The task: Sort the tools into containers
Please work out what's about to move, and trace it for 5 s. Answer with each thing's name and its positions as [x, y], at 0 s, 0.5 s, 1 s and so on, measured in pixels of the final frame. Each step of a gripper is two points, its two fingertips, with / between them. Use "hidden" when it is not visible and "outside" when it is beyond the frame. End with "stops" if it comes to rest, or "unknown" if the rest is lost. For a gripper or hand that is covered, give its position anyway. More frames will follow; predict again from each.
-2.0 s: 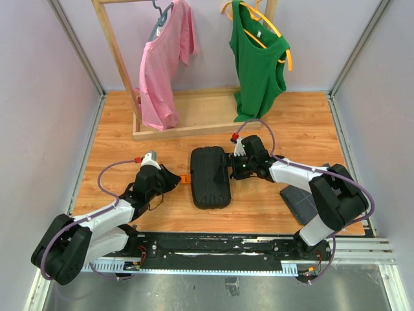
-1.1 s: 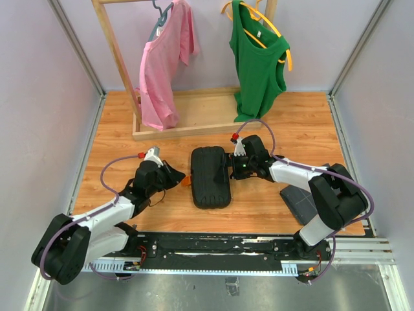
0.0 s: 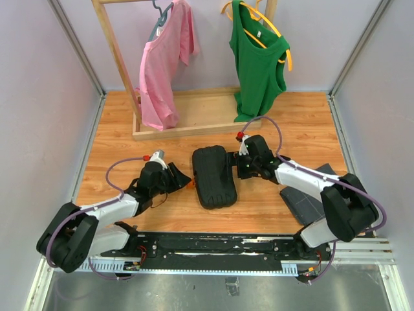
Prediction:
black tool case with orange latch: [215, 177] [219, 176] [223, 176] stops
robot's left gripper: [183, 182]/[190, 179] [196, 181]/[206, 179] [188, 183]/[199, 179] [192, 188]/[199, 184] [197, 187]/[201, 185] [198, 186]/[200, 185] [196, 183]/[197, 182] [197, 180]/[198, 179] [197, 182]/[200, 180] stops
robot's right gripper: [221, 176]/[238, 174] [228, 176]/[247, 173] [230, 176]/[249, 172] [229, 176]/[247, 172] [227, 176]/[245, 172] stops

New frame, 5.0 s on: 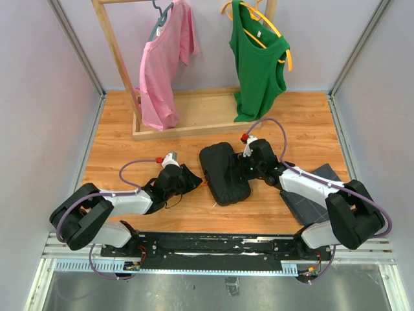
robot's left gripper: [198, 182]/[202, 180] [206, 177]/[210, 175] [207, 178]/[211, 176] [191, 182]/[200, 177] [192, 189]/[202, 182] [191, 189]/[204, 180] [192, 188]/[206, 178] [194, 184]/[207, 175] [193, 183]/[205, 175] [192, 184]/[202, 178] [192, 184]/[199, 179]
robot's right gripper: [224, 176]/[242, 173] [224, 176]/[242, 173] [224, 176]/[242, 173] [226, 176]/[244, 173] [225, 177]/[243, 173] [222, 178]/[239, 175] [219, 181]/[236, 178] stops

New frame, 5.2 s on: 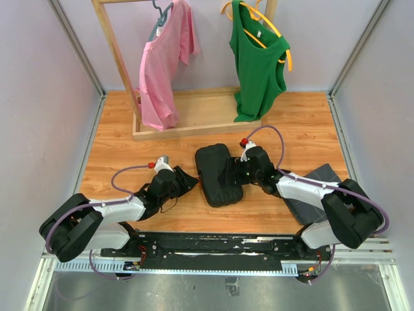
black tool case with orange latch: [219, 176] [217, 176] [215, 177] [217, 178] [217, 178] [222, 176] [233, 170] [237, 168] stops
robot's left gripper: [192, 183]/[198, 180] [203, 176]/[203, 176] [200, 176]/[203, 174] [182, 178]/[188, 175] [187, 192]/[193, 190] [202, 195]/[209, 193] [230, 184]/[240, 184] [219, 187]/[229, 188] [209, 187]/[226, 192] [216, 186]/[234, 192] [217, 186]/[228, 190]
robot's right gripper: [218, 180]/[235, 178] [216, 180]/[232, 178] [216, 180]/[232, 178] [221, 180]/[240, 176] [227, 185]/[245, 177] [232, 189]/[249, 181] [247, 182]/[269, 179] [247, 187]/[268, 185] [246, 186]/[267, 186] [253, 181]/[273, 184] [253, 181]/[273, 184]

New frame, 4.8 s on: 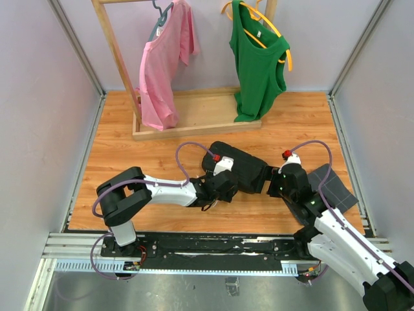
robot's left gripper: [215, 186]/[230, 191] [219, 186]/[228, 189] [218, 186]/[226, 189] [218, 185]/[226, 188] [218, 184]/[226, 187] [217, 183]/[224, 187] [216, 182]/[223, 186] [216, 182]/[224, 186] [216, 182]/[225, 186] [214, 177]/[227, 182] [200, 173]/[213, 175]
robot's right gripper: [253, 181]/[273, 184] [253, 181]/[273, 184] [253, 182]/[273, 185] [255, 174]/[274, 174] [245, 181]/[263, 167] [233, 198]/[244, 177] [225, 201]/[233, 179] [219, 188]/[227, 168] [218, 186]/[226, 166] [218, 185]/[227, 165] [218, 182]/[229, 163]

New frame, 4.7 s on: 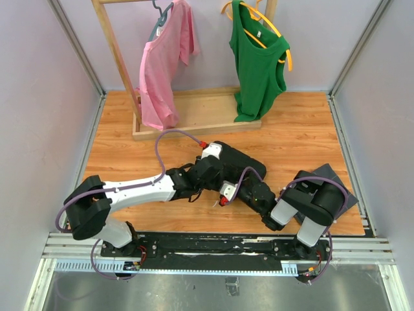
black tool case with orange latch: [233, 168] [233, 168] [233, 168] [232, 168] [232, 168] [232, 168] [228, 168] [223, 167] stops
robot's left gripper: [207, 175]/[220, 179] [195, 172]/[209, 174] [193, 172]/[208, 173] [187, 176]/[201, 175] [192, 179]/[205, 178] [192, 178]/[205, 177] [190, 170]/[203, 168] [181, 169]/[194, 166] [182, 165]/[196, 159] [192, 167]/[207, 161] [194, 170]/[208, 164]
robot's right gripper: [218, 184]/[228, 165] [218, 180]/[230, 161] [220, 179]/[236, 161] [230, 161]/[250, 150] [243, 167]/[262, 163] [243, 169]/[261, 166] [236, 175]/[254, 171] [233, 182]/[251, 178] [238, 175]/[257, 171] [233, 178]/[252, 174] [221, 186]/[237, 180]

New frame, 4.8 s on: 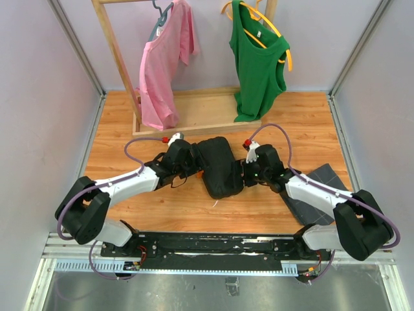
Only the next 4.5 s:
robot's left gripper: [194, 170]/[208, 163] [193, 171]/[207, 165] [193, 170]/[208, 163] [194, 171]/[208, 164] [194, 171]/[209, 164] [195, 170]/[211, 162] [195, 169]/[210, 161] [184, 156]/[203, 152] [158, 145]/[180, 141] [138, 165]/[158, 156]
robot's right gripper: [225, 183]/[241, 178] [221, 186]/[236, 181] [220, 188]/[236, 183] [220, 189]/[235, 185] [219, 189]/[234, 185] [219, 189]/[234, 185] [219, 189]/[234, 185] [224, 175]/[241, 168] [256, 157]/[280, 152] [279, 168]/[304, 170]

